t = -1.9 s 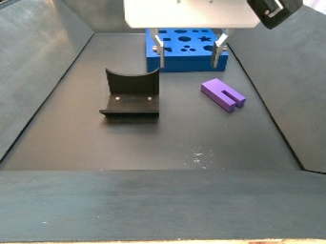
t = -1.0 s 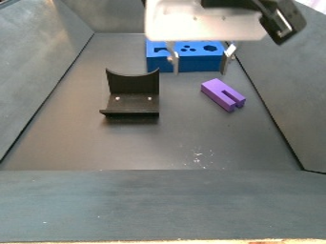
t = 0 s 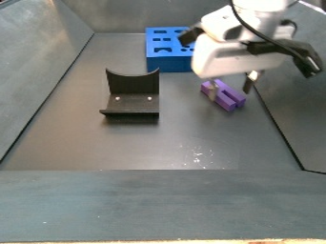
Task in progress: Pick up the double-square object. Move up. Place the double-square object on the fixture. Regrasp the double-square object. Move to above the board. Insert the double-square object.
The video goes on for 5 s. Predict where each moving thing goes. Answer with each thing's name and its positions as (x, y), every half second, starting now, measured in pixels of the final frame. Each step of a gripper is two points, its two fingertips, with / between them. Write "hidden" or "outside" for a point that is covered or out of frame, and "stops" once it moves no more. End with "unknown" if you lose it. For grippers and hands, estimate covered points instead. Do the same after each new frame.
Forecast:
purple double-square object: (223, 94) (225, 92) (224, 89) (223, 88) (223, 84) (227, 73) (231, 61) (235, 47) (242, 24) (242, 10) (230, 3)
gripper: (216, 99)/(244, 93) (224, 102)/(241, 99) (224, 99)/(237, 97) (224, 98)/(236, 96) (222, 95)/(235, 93) (227, 83)/(240, 81) (230, 70)/(243, 69) (234, 54)/(248, 53) (240, 32)/(256, 32) (235, 18)/(254, 18) (219, 7)/(241, 8)

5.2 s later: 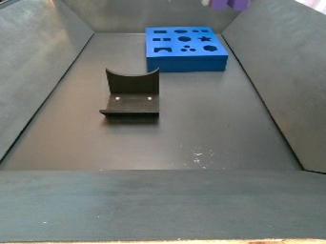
purple double-square object: (226, 0) (212, 1) (190, 9) (171, 14) (154, 19) (142, 20) (133, 25) (131, 43) (132, 64) (131, 75) (131, 85)
gripper: (211, 3)/(234, 4) (193, 2)/(217, 3) (175, 22)/(196, 22) (157, 29)/(178, 28) (142, 31)/(163, 31) (129, 31)/(150, 31) (121, 31)/(142, 31) (122, 56)/(141, 56) (122, 84)/(139, 84) (112, 98)/(148, 97) (107, 78)/(146, 79)

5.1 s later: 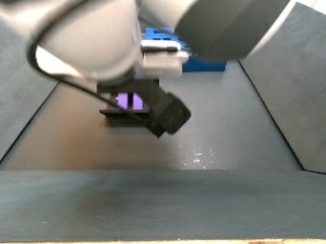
gripper: (106, 73)/(146, 73) (102, 51)/(145, 50) (104, 12)/(148, 10) (106, 9)/(149, 6) (106, 10)/(149, 7) (107, 9)/(151, 7) (107, 7)/(152, 6) (106, 6)/(152, 3) (110, 19)/(154, 14) (114, 49)/(155, 45) (116, 71)/(154, 69)

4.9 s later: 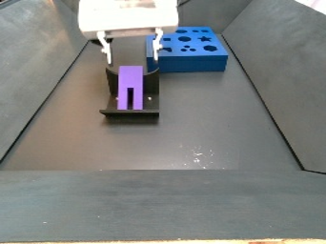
purple double-square object: (130, 87) (131, 87) (130, 76) (125, 48) (122, 19) (120, 3) hidden hidden hidden hidden hidden
gripper: (116, 68)/(154, 66) (116, 83)/(152, 80) (123, 70)/(139, 69) (118, 42)/(135, 41) (114, 9)/(132, 8) outside outside outside outside outside outside

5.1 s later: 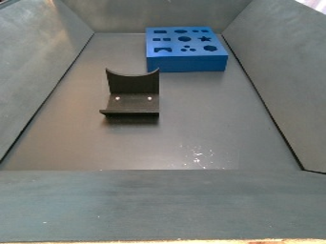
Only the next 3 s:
purple double-square object: hidden (166, 1) (162, 4) (159, 7) (161, 17) (166, 23) (168, 31)
gripper: outside outside outside outside (154, 10)/(167, 10) (160, 17)/(172, 17) (162, 25)/(174, 25)

